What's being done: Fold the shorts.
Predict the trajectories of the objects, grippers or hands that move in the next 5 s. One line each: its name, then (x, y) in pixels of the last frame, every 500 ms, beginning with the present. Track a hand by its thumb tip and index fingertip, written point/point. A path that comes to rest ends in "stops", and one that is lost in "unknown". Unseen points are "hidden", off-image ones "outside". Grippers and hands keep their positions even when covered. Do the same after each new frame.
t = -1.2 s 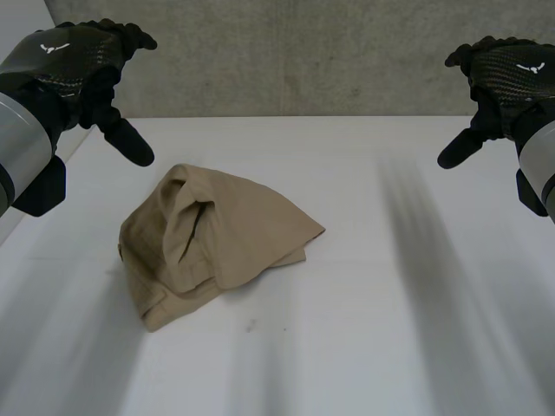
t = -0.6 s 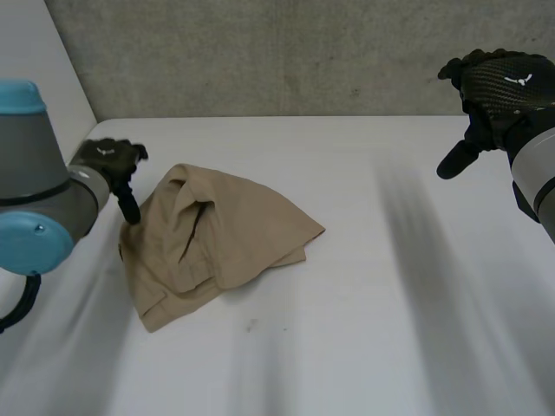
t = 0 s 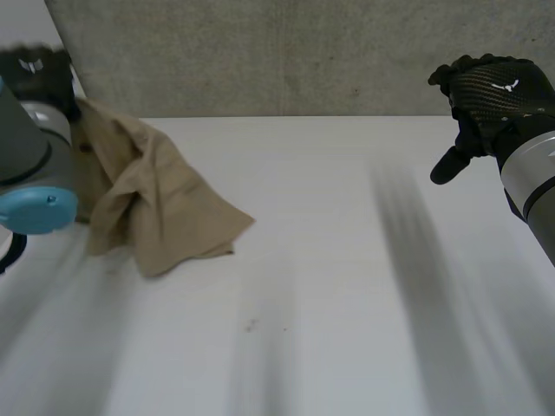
khaki shorts: (147, 196) (199, 221) (250, 245) (278, 256) (270, 247) (281, 230) (288, 120) (293, 129) (305, 258) (300, 269) (294, 279)
left robot hand: (76, 115)/(76, 101) (114, 147)/(118, 100) (151, 178)/(160, 99) (178, 207)/(190, 118) (191, 233)/(205, 165) (203, 210)/(213, 173) (159, 79)/(167, 67) (151, 123)/(160, 110) (193, 316)/(202, 293) (225, 275)/(245, 248) (257, 234)/(287, 202)
right robot hand: (436, 179)/(432, 81) (420, 199)/(403, 104) (403, 220)/(375, 127) (380, 223)/(347, 142) (347, 199)/(322, 145) (358, 180)/(337, 142) (386, 79)/(376, 56) (396, 124)/(388, 104) (400, 302)/(384, 278) (404, 312)/(389, 288) (408, 321)/(394, 297)

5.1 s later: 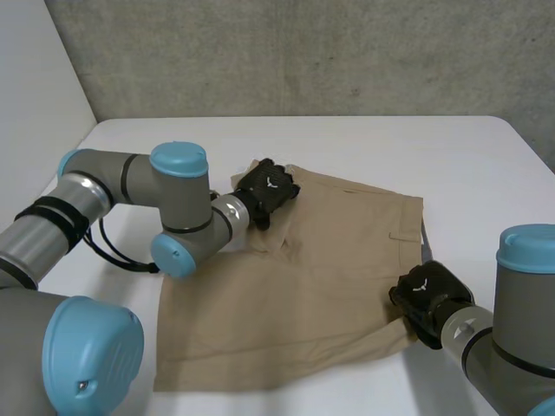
khaki shorts: (293, 281) (293, 272) (291, 272) (291, 272) (291, 272) (291, 272) (289, 273) (287, 272) (290, 271) (307, 273) (322, 285)
left robot hand: (264, 226)/(296, 193) (217, 229)/(232, 206) (235, 197)/(260, 161) (211, 214)/(225, 192) (231, 216)/(252, 183) (225, 224)/(243, 196) (204, 236)/(219, 214) (188, 289)/(210, 248) (175, 352)/(204, 293) (172, 348)/(189, 315) (186, 286)/(199, 256)
right robot hand: (408, 322)/(395, 299) (408, 322)/(394, 299) (408, 323)/(393, 300) (408, 323)/(393, 300) (406, 324)/(392, 301) (406, 324)/(391, 302) (405, 325)/(391, 302) (406, 313)/(392, 288) (411, 300)/(397, 271) (431, 311)/(415, 286) (453, 310)/(433, 283)

